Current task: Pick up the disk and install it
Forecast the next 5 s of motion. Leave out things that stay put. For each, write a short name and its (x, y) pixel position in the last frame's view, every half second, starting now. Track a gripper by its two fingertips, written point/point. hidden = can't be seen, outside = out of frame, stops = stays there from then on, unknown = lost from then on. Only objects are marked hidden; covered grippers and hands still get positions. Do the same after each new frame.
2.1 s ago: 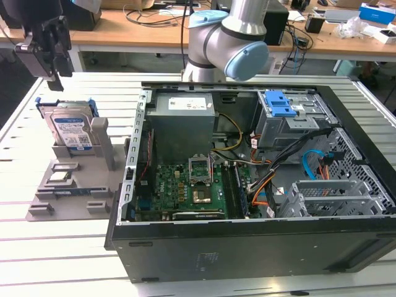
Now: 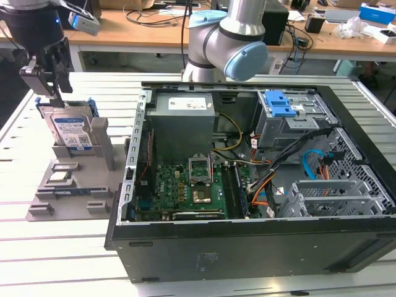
black two-finger gripper: (58, 107)/(67, 92) (57, 111)/(66, 96) (58, 114)/(67, 100) (59, 117)/(68, 102) (59, 119)/(68, 104) (58, 122)/(67, 107) (59, 125)/(66, 111) (60, 126)/(65, 114) stops

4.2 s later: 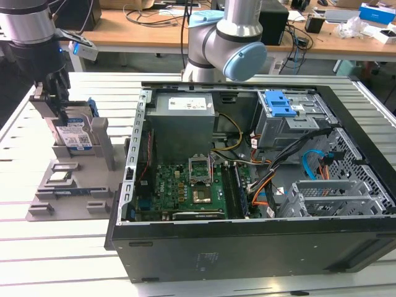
hard disk in blue caddy: (72, 127) (73, 127) (74, 126) (73, 126) (73, 126) (72, 124) (71, 120) (70, 116) (68, 112) (67, 108) (66, 105)
black two-finger gripper: (60, 126)/(65, 114) (61, 125)/(65, 115) (61, 124)/(64, 116) (61, 124)/(64, 116) (61, 124)/(64, 116) (60, 122)/(63, 114) (58, 117)/(61, 108) (57, 113)/(60, 104) (55, 109)/(59, 100) (54, 105)/(57, 97) (52, 101)/(56, 93)

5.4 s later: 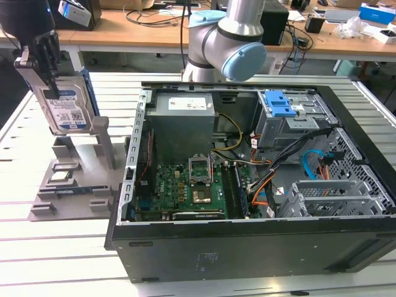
hard disk in blue caddy: (65, 103) (64, 99) (63, 95) (61, 89) (60, 84) (59, 80) (58, 75) (57, 71) (55, 66) (54, 62) (53, 56)
black two-finger gripper: (51, 98)/(55, 90) (50, 94)/(54, 86) (48, 90)/(52, 82) (46, 84)/(51, 76) (45, 79)/(49, 71) (43, 74)/(48, 66) (42, 69)/(46, 62) (40, 64)/(45, 57) (38, 59)/(43, 52) (37, 54)/(41, 48) (34, 49)/(40, 42)

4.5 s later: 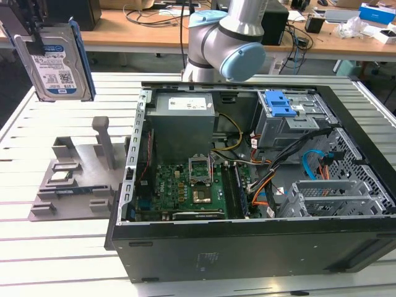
hard disk in blue caddy: (54, 62) (53, 56) (52, 50) (50, 45) (49, 39) (47, 34) (46, 28) (45, 23) (45, 21) (45, 18) (48, 16)
black two-finger gripper: (37, 54)/(41, 48) (34, 49)/(40, 42) (32, 43)/(38, 36) (30, 36)/(36, 29) (28, 27)/(34, 21) (26, 19)/(32, 14) (24, 10)/(30, 6) (23, 3)/(29, 0) (23, 2)/(29, 0) (23, 1)/(29, 0) (26, 0)/(32, 0)

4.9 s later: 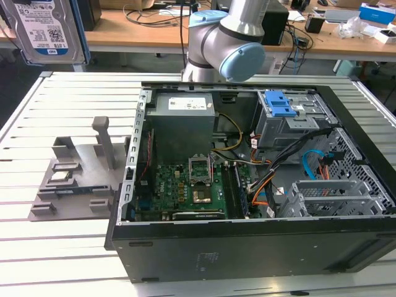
hard disk in blue caddy: (45, 16) (58, 16) (70, 17) (80, 17) (93, 17) (104, 17) (115, 17) (126, 17) (138, 17) (150, 18) (162, 18)
black two-finger gripper: (23, 0)/(29, 0) (36, 2)/(42, 0) (49, 4)/(54, 0) (61, 5)/(65, 0) (75, 6)/(80, 0) (87, 6)/(91, 0) (100, 6)/(103, 0) (113, 7)/(115, 1) (125, 7)/(127, 1) (138, 7)/(140, 1) (151, 8)/(152, 2)

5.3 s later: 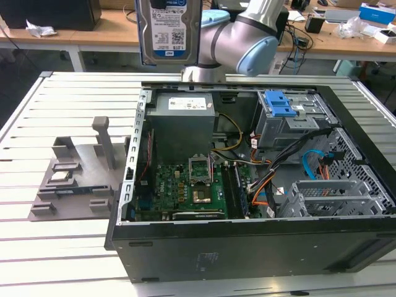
hard disk in blue caddy: (169, 18) (180, 18) (189, 18) (201, 19) (213, 19) (223, 19) (232, 20) (242, 20) (248, 21) (251, 22) (255, 24)
black two-finger gripper: (158, 8)/(160, 2) (170, 9)/(171, 3) (180, 9)/(181, 3) (192, 10)/(193, 3) (205, 10)/(205, 4) (216, 10)/(215, 4) (226, 11)/(226, 4) (237, 11)/(236, 5) (244, 12)/(242, 6) (248, 14)/(246, 8) (252, 15)/(250, 9)

